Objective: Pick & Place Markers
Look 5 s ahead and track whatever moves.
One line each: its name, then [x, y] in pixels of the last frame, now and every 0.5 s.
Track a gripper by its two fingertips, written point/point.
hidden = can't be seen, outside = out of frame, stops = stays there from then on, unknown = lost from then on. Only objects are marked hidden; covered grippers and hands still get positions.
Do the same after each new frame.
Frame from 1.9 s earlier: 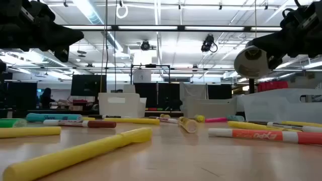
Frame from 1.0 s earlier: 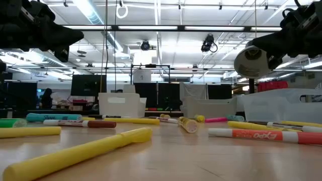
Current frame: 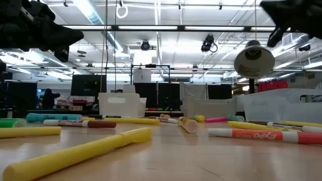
white marker with black cap: [287, 126] [287, 126] [287, 126] [287, 126] [286, 126] [284, 126] [256, 85] [228, 45] [211, 24] [195, 7] [195, 7]
robot's left gripper: [83, 36]/[82, 35] [83, 36]/[82, 35] [83, 37]/[82, 36] [83, 40]/[82, 38] [83, 40]/[82, 38] [83, 40]/[82, 38] [84, 28]/[83, 26] [99, 25]/[95, 20] [161, 4]/outside outside [187, 0]/outside
robot's right gripper: [262, 0]/[261, 2] [233, 17]/[233, 18] [259, 55]/[259, 60] [279, 115]/[287, 114] [280, 129]/[285, 127] [288, 137]/[289, 137] [262, 88]/[262, 88] [201, 7]/[201, 8] [191, 2]/[192, 3] [192, 1]/[192, 3] outside/[192, 0]

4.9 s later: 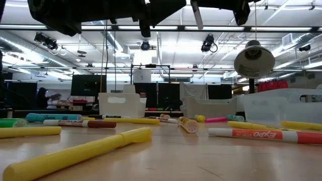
white marker with black cap: [195, 7] [195, 7] [189, 10] [147, 44] [131, 78] [125, 98] [122, 108] hidden hidden hidden hidden
robot's left gripper: [186, 1]/outside outside outside [147, 36]/[149, 36] [134, 81]/[135, 80] [134, 101]/[136, 101] [129, 106]/[131, 106] [127, 109]/[131, 109] [132, 82]/[137, 81] [146, 51]/[147, 47] [146, 63]/[146, 58]
robot's right gripper: outside/[192, 1] outside/[192, 1] [193, 1]/[194, 8] [197, 14]/[199, 24] [195, 16]/[197, 25] [194, 17]/[197, 26] [194, 17]/[197, 26] [194, 17]/[197, 26] [197, 23]/[199, 32] [218, 31]/[218, 41] [233, 87]/[235, 91]

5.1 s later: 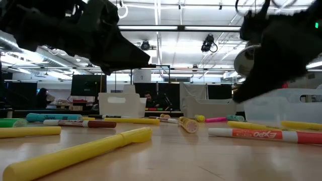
yellow highlighter: [264, 128] [268, 128] [272, 128] [274, 128] [274, 119] [269, 96] [274, 65] [283, 84] [272, 112] [266, 118] [262, 120]
robot's left gripper: [149, 64]/[150, 58] [151, 60]/[153, 54] [151, 60]/[153, 54] [151, 60]/[153, 54] [151, 61]/[152, 55] [151, 60]/[153, 54] [151, 60]/[153, 54] [151, 61]/[152, 55] [151, 61]/[152, 55] [151, 60]/[153, 54] [165, 51]/[167, 45]
robot's right gripper: [234, 103]/[237, 104] [246, 129]/[249, 126] [253, 129]/[253, 129] [252, 97]/[252, 97] [263, 132]/[263, 130] [267, 131]/[267, 131] [255, 65]/[256, 65] [277, 92]/[279, 91] [271, 118]/[274, 117] [262, 107]/[271, 105] [250, 66]/[254, 69]

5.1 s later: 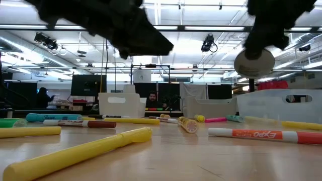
thick yellow-orange patterned marker: [188, 125] [188, 125] [188, 125] [165, 124] [173, 93] [201, 42] [217, 7] [215, 1] [220, 5] [219, 31] [211, 70]
robot's left gripper: [170, 53]/[174, 49] [179, 67]/[184, 65] [179, 110]/[200, 108] [161, 126]/[177, 129] [165, 128]/[169, 128] [195, 68]/[199, 66] outside outside outside [160, 35]/[168, 35] [151, 75]/[159, 72]
robot's right gripper: [243, 45]/[245, 51] outside outside outside outside/[288, 1] [286, 10]/[279, 15] [224, 21]/[219, 33] outside outside [214, 33]/[214, 34] [202, 77]/[202, 76]

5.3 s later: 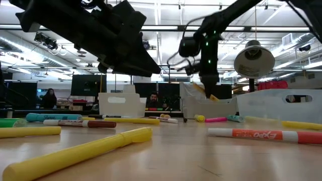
robot's left gripper: [152, 74]/[159, 71] [151, 74]/[159, 70] [151, 74]/[159, 70] [151, 74]/[159, 71] [170, 78]/[173, 78] [179, 71]/[179, 70] [174, 51]/[175, 48] [178, 56]/[179, 54] [175, 22]/[176, 20] [137, 88]/[140, 88] [120, 120]/[120, 123]
robot's right gripper: [208, 97]/[208, 96] [210, 105]/[210, 104] [210, 105]/[210, 103] [203, 61]/[204, 61] [199, 55]/[199, 55] [194, 68]/[195, 68] [191, 62]/[195, 63] [190, 70]/[194, 70] [208, 74]/[207, 79] [214, 57]/[213, 62] [215, 57]/[213, 62]

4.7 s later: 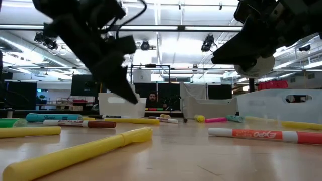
yellow highlighter: [132, 121] [133, 121] [149, 88] [169, 47] [178, 25] [181, 21] [211, 26] [264, 71] [264, 105] [269, 118] [266, 120]
robot's left gripper: [133, 101]/[136, 103] [115, 125]/[114, 128] [117, 120]/[117, 120] [157, 56]/[157, 55] [173, 30]/[173, 28] [173, 29]/[174, 26] [166, 54]/[170, 45] [167, 56]/[171, 48] stops
robot's right gripper: [214, 57]/[213, 62] [215, 56]/[213, 61] [220, 54]/[218, 60] [212, 33]/[210, 47] [182, 8]/[183, 24] [180, 12]/[180, 14] [209, 15]/[210, 17] [263, 75]/[264, 75] [260, 105]/[262, 105] [265, 113]/[269, 114] [246, 91]/[249, 92]

